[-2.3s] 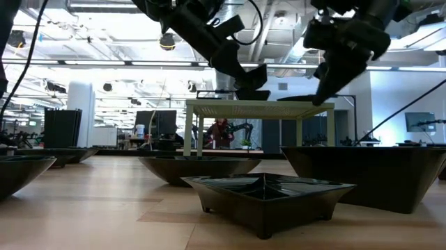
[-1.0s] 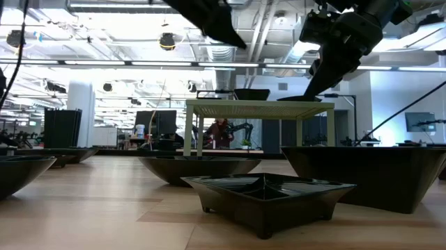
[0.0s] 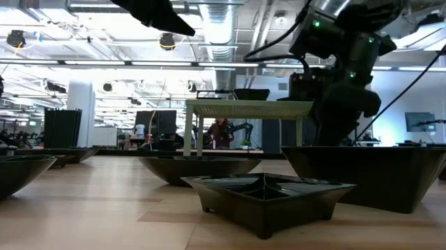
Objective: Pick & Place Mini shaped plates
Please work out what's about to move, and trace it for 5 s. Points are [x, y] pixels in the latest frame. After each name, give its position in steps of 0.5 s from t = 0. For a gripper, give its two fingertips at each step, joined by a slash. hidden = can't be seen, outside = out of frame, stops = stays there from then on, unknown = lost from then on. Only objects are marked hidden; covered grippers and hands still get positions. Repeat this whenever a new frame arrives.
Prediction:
black square mini plate: hidden hidden hidden hidden hidden [281, 134] [250, 96] [247, 94] [244, 94] [241, 93] [235, 94]
robot's left gripper: [194, 34]/[194, 34] [195, 32]/[195, 32] [195, 32]/[195, 31] [196, 31]/[196, 30] [196, 31]/[196, 29] [194, 38]/[189, 34] [218, 77]/[213, 75] [228, 80]/[224, 81] [228, 75]/[224, 75] [229, 80]/[225, 80] [226, 85]/[226, 85]
robot's right gripper: [316, 160]/[314, 159] [314, 158]/[311, 157] [313, 160]/[311, 158] [318, 171]/[315, 169] [310, 159]/[310, 159] [285, 135]/[285, 135] [254, 88]/[254, 88] [252, 89]/[251, 89] [253, 91]/[252, 91] [247, 88]/[247, 88] [244, 87]/[243, 87]

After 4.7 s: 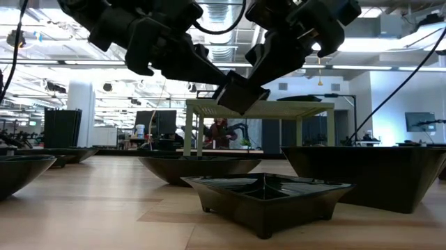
black square mini plate: [240, 93] [230, 97] [216, 79] [207, 54] [205, 70] [204, 87] [206, 96] stops
robot's left gripper: [228, 82]/[226, 82] [226, 85]/[226, 85] [207, 95]/[207, 95] [201, 38]/[201, 38] [207, 78]/[207, 78] [206, 84]/[206, 85] [205, 84]/[207, 85] [205, 84]/[208, 85] [217, 71]/[219, 73] [218, 57]/[220, 58] [218, 57]/[220, 57]
robot's right gripper: [246, 89]/[246, 89] [241, 84]/[239, 85] [246, 88]/[242, 90] [250, 93]/[246, 94] [251, 93]/[247, 94] [251, 94]/[247, 95] [251, 94]/[247, 95] [251, 94]/[247, 95] [251, 95]/[247, 95] [320, 119]/[320, 121] [413, 138]/[417, 139]

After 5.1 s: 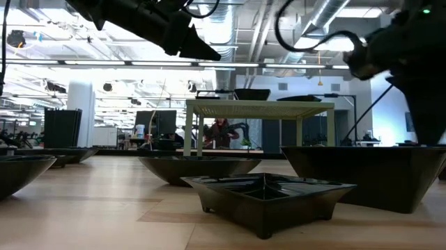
black square mini plate: [445, 173] [445, 173] [445, 172] [445, 170] [390, 141] [287, 101] [249, 97] [240, 97] [227, 100] [211, 108] [199, 86]
robot's left gripper: [218, 57]/[220, 57] [218, 57]/[220, 57] [218, 57]/[220, 57] [218, 57]/[220, 57] [224, 49]/[223, 48] [213, 21]/[205, 17] [222, 78]/[214, 77] [229, 82]/[223, 82] [226, 85]/[226, 85] [206, 102]/[206, 102] [196, 36]/[196, 36]
robot's right gripper: [422, 142]/[427, 143] outside outside outside [407, 148]/[406, 148] [282, 88]/[282, 88] [253, 95]/[253, 95] [248, 94]/[248, 94] [244, 93]/[242, 94] [243, 91]/[236, 93] [292, 87]/[285, 88]

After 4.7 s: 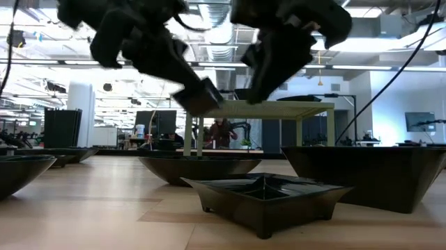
black square mini plate: [199, 97] [199, 76] [202, 71] [205, 85] [206, 89] [207, 94] [208, 98] stops
robot's left gripper: [201, 85]/[201, 85] [193, 31]/[193, 31] [208, 70]/[208, 70] [211, 81]/[211, 81] [211, 81]/[211, 81] [210, 81]/[211, 81] [210, 80]/[211, 82] [218, 67]/[219, 67] [164, 89]/[164, 87] [85, 139]/[85, 140] [76, 149]/[77, 150]
robot's right gripper: [256, 100]/[251, 102] [282, 65]/[276, 67] [284, 67]/[283, 70] [285, 63]/[283, 66] [285, 63]/[283, 66] [285, 63]/[283, 66] [285, 63]/[283, 66] [286, 64]/[283, 67] [285, 62]/[283, 66] [285, 50]/[282, 56] [286, 48]/[283, 53]

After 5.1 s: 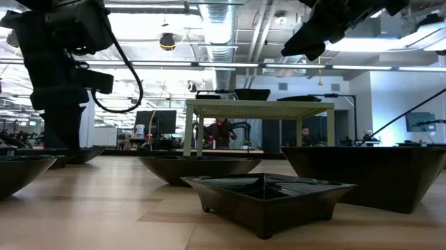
black teardrop mini dish: [79, 155] [79, 155] [78, 154] [104, 129] [152, 69] [166, 36] [170, 39] [177, 43] [201, 40] [233, 44] [261, 63]
robot's left gripper: [77, 149]/[77, 150] [88, 141]/[89, 142] [68, 158]/[69, 160] [103, 132]/[103, 132] [134, 36]/[133, 36] [136, 10]/[136, 10] [140, 11]/[139, 11] [155, 23]/[151, 21] [175, 8]/[167, 3] [183, 5]/[176, 1] [183, 5]/[176, 1]
robot's right gripper: [286, 48]/[283, 53] [285, 46]/[282, 51] [285, 46]/[282, 52] [261, 62]/[259, 64] [232, 55]/[227, 56] [214, 15]/[202, 19] [200, 13]/[194, 15] [198, 19]/[197, 19] [204, 46]/[204, 46] [247, 29]/[247, 29] [275, 39]/[275, 39]

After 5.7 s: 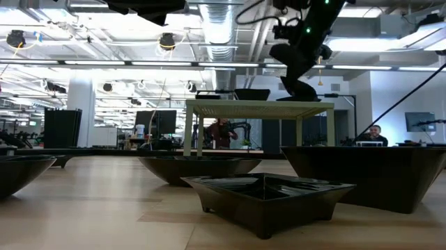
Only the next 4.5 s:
robot's left gripper: [183, 4]/outside [183, 3]/outside [183, 3]/outside [183, 3]/outside [183, 5]/outside [176, 14]/[170, 7] [171, 27]/[165, 20] [183, 29]/[177, 25] [190, 33]/[186, 30] [191, 31]/[187, 28]
robot's right gripper: [287, 83]/[287, 83] [287, 88]/[289, 87] [285, 90]/[287, 90] [285, 78]/[288, 77] [289, 86]/[291, 85] [288, 75]/[289, 76] [319, 101]/[317, 104] [366, 148]/[367, 151] [373, 142]/[375, 147] [375, 162]/[375, 166]

